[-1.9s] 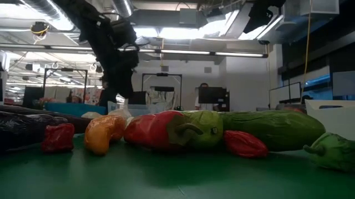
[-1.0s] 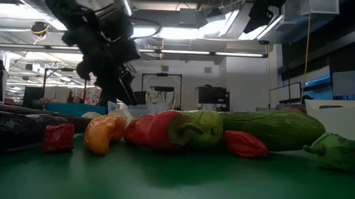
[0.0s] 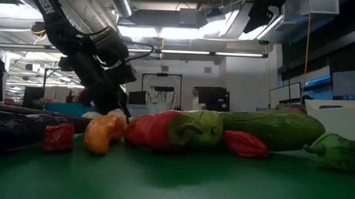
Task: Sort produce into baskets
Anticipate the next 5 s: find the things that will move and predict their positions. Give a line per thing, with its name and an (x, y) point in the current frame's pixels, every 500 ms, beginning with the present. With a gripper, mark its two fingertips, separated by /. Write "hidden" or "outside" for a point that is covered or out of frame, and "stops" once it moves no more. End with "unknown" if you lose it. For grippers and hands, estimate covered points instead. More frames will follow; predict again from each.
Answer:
robot's left gripper: (133, 126)/(129, 127) (133, 129)/(129, 130) (132, 129)/(131, 129) (139, 122)/(140, 122) (157, 95)/(161, 94) (126, 87)/(131, 86) (124, 100)/(130, 101) (135, 93)/(140, 92) (128, 88)/(123, 82) (128, 94)/(120, 93) (124, 114)/(115, 117)

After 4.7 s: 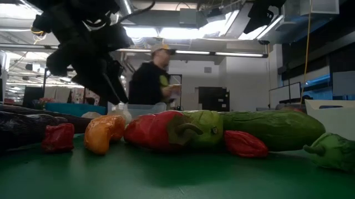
white garlic bulb: (118, 117) (118, 117) (118, 117) (118, 117) (135, 85) (148, 64) (145, 80) (142, 97) (141, 106) hidden hidden
robot's left gripper: (127, 103)/(118, 104) (123, 115)/(114, 119) (123, 116)/(118, 118) (123, 116)/(120, 117) (143, 88)/(143, 88) (150, 52)/(152, 53) (144, 71)/(147, 71) (143, 94)/(146, 94) (141, 97)/(147, 98) (148, 77)/(148, 75) (122, 92)/(111, 90)
robot's right gripper: (248, 18)/(245, 34) (249, 18)/(245, 34) (249, 18)/(245, 34) (249, 18)/(245, 34) (249, 19)/(245, 34) (249, 19)/(245, 34) (249, 19)/(245, 34) (249, 19)/(245, 34) (249, 19)/(245, 34) (249, 22)/(246, 37) (250, 32)/(248, 47)

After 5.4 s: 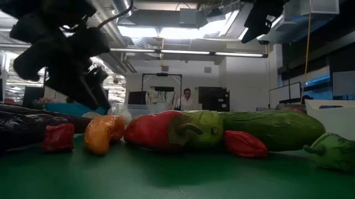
cream garlic bulb: (92, 118) (92, 118) (92, 118) (108, 104) (143, 72) (141, 75) (149, 95) (139, 117) stops
robot's left gripper: (108, 109)/(97, 109) (105, 119)/(92, 120) (101, 130)/(90, 132) (115, 115)/(112, 114) (136, 76)/(142, 77) (134, 80)/(141, 80) (142, 92)/(149, 92) (135, 82)/(135, 79) (72, 79)/(54, 72) (37, 100)/(7, 98) (24, 128)/outside

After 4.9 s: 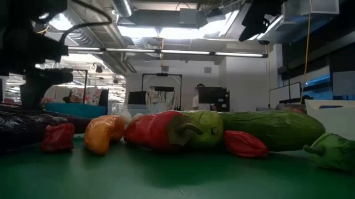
small beige garlic bulb: hidden hidden hidden (105, 87) (136, 71) hidden hidden hidden hidden hidden hidden
robot's left gripper: (26, 123)/outside (21, 134)/outside (22, 132)/(2, 135) (93, 97)/(89, 102) (144, 69)/(150, 70) (146, 86)/(152, 86) (152, 97)/(160, 98) (162, 92)/(171, 90) (128, 55)/(121, 39) (84, 68)/(66, 44) (42, 92)/(3, 76)

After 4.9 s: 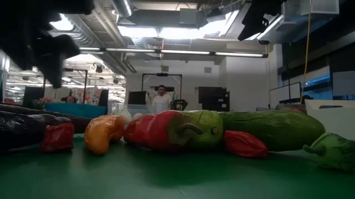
long slender purple eggplant: (42, 118) (42, 118) (42, 118) (42, 118) (42, 118) (44, 109) (46, 92) (49, 76) hidden hidden hidden
robot's left gripper: (55, 88)/(23, 71) outside (9, 86)/outside (99, 72)/(92, 68) (92, 99)/(78, 99) (69, 126)/(49, 131) (60, 134)/(47, 137) (68, 112)/(56, 112) (23, 26)/outside outside outside

